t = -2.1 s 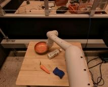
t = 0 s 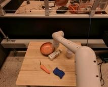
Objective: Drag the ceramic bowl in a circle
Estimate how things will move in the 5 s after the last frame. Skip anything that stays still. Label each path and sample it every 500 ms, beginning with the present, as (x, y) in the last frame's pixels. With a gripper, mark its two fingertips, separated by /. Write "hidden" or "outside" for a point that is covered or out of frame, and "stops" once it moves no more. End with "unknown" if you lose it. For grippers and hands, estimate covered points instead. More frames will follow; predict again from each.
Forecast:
orange ceramic bowl: (47, 49) (49, 53) (44, 57) (38, 57) (36, 54) (40, 50) (46, 48) (50, 52) (47, 56) (40, 58) (38, 54)
white plastic bottle: (55, 55) (57, 58) (58, 58) (58, 58) (58, 59) (58, 59) (58, 59) (58, 59) (59, 60) stops
robot's right gripper: (54, 50)/(53, 50) (56, 53)/(55, 53) (51, 56)/(50, 56) (44, 57)/(43, 57) (42, 52)/(42, 52) (45, 49)/(45, 49) (53, 49)/(53, 49) (57, 52)/(56, 52) (55, 56)/(54, 56) (47, 57)/(47, 57) (45, 53)/(45, 53)

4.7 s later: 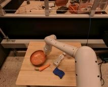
orange ceramic bowl: (38, 58) (38, 51) (44, 48) (51, 50) (52, 55) (45, 58) (40, 57) (38, 52) (43, 49) (47, 51) (50, 55)
white plastic bottle: (59, 60) (59, 60) (59, 60) (59, 60) (60, 61) stops
robot's right gripper: (45, 56)/(45, 56) (45, 50)/(45, 50) (50, 48)/(50, 48) (59, 49)/(58, 49) (60, 54)/(59, 54) (52, 57)/(51, 57) (46, 56)/(45, 56) (44, 50)/(44, 50) (48, 48)/(48, 48) (58, 48)/(57, 48) (60, 54)/(60, 54)

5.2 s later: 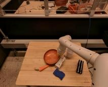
orange ceramic bowl: (52, 57) (43, 61) (37, 59) (42, 53) (47, 48) (51, 51) (53, 55) (44, 59) (39, 60) (37, 54) (41, 50)
toy carrot: (43, 68) (41, 70) stops
robot's right gripper: (59, 56)/(58, 56) (50, 58)/(50, 58) (44, 56)/(44, 56) (46, 50)/(46, 50) (54, 48)/(53, 48) (61, 51)/(61, 51) (60, 55)/(59, 55) (50, 58)/(50, 58) (46, 57)/(45, 57) (44, 52)/(44, 52) (48, 50)/(48, 50)

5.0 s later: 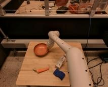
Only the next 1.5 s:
orange ceramic bowl: (41, 50) (50, 49) (52, 54) (52, 58)
robot's right gripper: (48, 50)/(48, 50) (57, 49)/(57, 49) (61, 54)/(60, 54) (56, 57)/(55, 57)

